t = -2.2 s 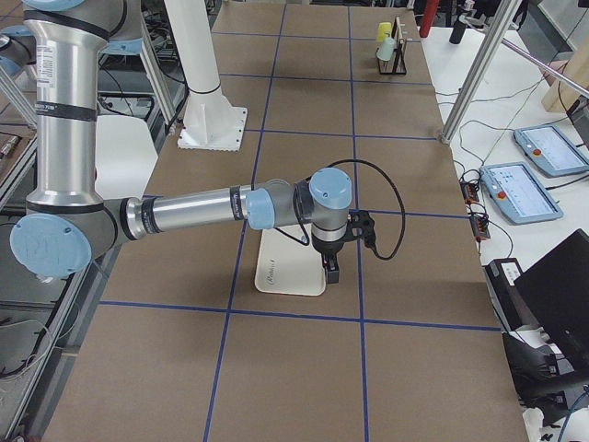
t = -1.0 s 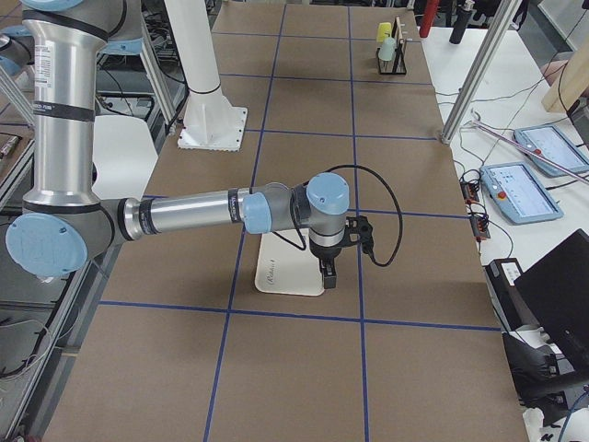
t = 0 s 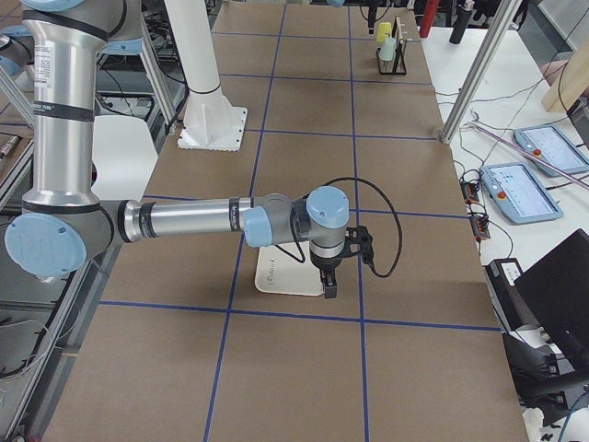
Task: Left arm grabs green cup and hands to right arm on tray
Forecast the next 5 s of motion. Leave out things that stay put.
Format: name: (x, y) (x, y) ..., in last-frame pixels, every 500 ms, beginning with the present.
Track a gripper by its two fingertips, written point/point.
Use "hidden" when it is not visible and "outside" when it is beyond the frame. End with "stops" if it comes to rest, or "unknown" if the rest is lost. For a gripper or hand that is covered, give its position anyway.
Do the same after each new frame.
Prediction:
pale green cup: (387, 49) (387, 49) (387, 49) (388, 45) (391, 39) (385, 38) (364, 46) (343, 53) (324, 56) (316, 51) (316, 42)
robot's left gripper: (373, 27)/(371, 38) (384, 36)/(383, 46) (387, 41)/(386, 52) (387, 45)/(386, 55) (389, 45)/(388, 53) (390, 27)/(389, 34) (379, 24)/(380, 29) (346, 50)/(350, 53) (318, 61)/(325, 58) (315, 55)/(323, 47) (314, 48)/(324, 36)
robot's right gripper: (322, 262)/(328, 292) (321, 264)/(326, 294) (320, 264)/(325, 294) (319, 264)/(324, 294) (319, 263)/(324, 293) (320, 262)/(326, 292) (332, 245)/(337, 274) (342, 203)/(344, 230) (328, 145)/(326, 173) (326, 87)/(320, 115) (319, 52)/(310, 80)

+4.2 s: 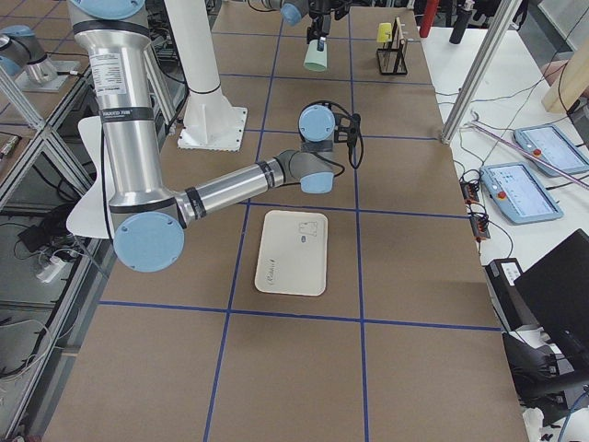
pale green cup: (316, 56) (316, 47) (316, 37) (315, 30) (310, 29) (306, 28) (304, 28) (304, 29) (303, 31) stops
robot's left gripper: (314, 59)/(321, 54) (315, 52)/(325, 42) (313, 44)/(323, 31) (312, 37)/(322, 23) (307, 34)/(318, 20) (302, 34)/(314, 20) (301, 37)/(312, 22) (301, 36)/(313, 21) (300, 38)/(312, 22) stops
robot's right gripper: (327, 117)/(323, 145) (322, 66)/(315, 94) (315, 45)/(306, 72) (311, 39)/(302, 65) (311, 38)/(302, 64) (311, 37)/(302, 62) (309, 36)/(301, 62) (306, 36)/(298, 59) (303, 34)/(296, 55) (300, 37)/(296, 48) (298, 40)/(297, 42)

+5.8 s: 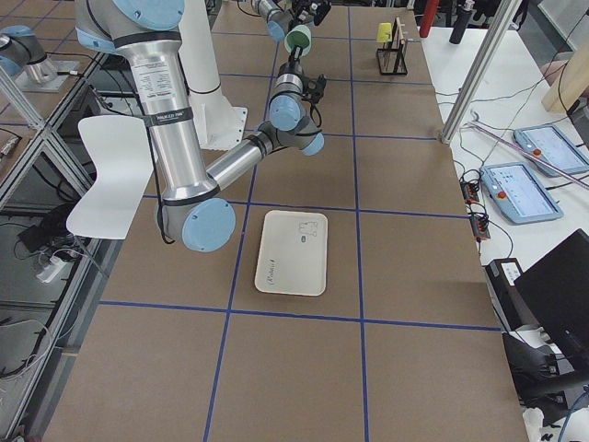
pale green cup: (298, 40) (305, 91) (313, 136) (323, 173) hidden hidden hidden hidden (282, 248) stops
robot's left gripper: (300, 40)/(315, 18) (320, 33)/(333, 13) (339, 21)/(349, 7) (349, 21)/(358, 13) (352, 19)/(360, 13) (353, 19)/(359, 16) (352, 17)/(358, 14) (350, 16)/(355, 13) (349, 16)/(355, 13) (349, 16)/(355, 13) (347, 15)/(349, 15)
robot's right gripper: (295, 51)/(295, 52) (300, 97)/(300, 98) (313, 151)/(313, 152) (319, 184)/(319, 185) (331, 216)/(331, 217) (307, 249)/(306, 250) (292, 249)/(292, 250) (284, 251)/(284, 252) (282, 253)/(282, 257) (290, 229)/(290, 255) (299, 217)/(299, 245)

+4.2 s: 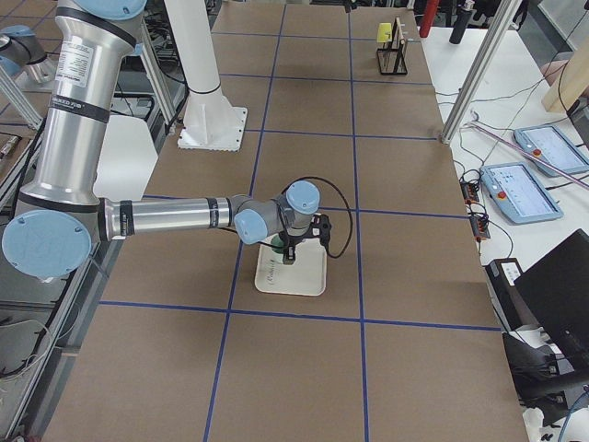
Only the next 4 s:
robot's left gripper: (349, 16)/(355, 13) (349, 16)/(353, 14) (342, 11)/(342, 14) (323, 3)/(320, 10) outside/(310, 6) outside outside outside outside
robot's right gripper: (285, 242)/(285, 260) (294, 222)/(294, 249) (303, 216)/(303, 245) (304, 226)/(306, 256) (301, 233)/(305, 264) (308, 232)/(311, 261) (317, 233)/(321, 261) stops

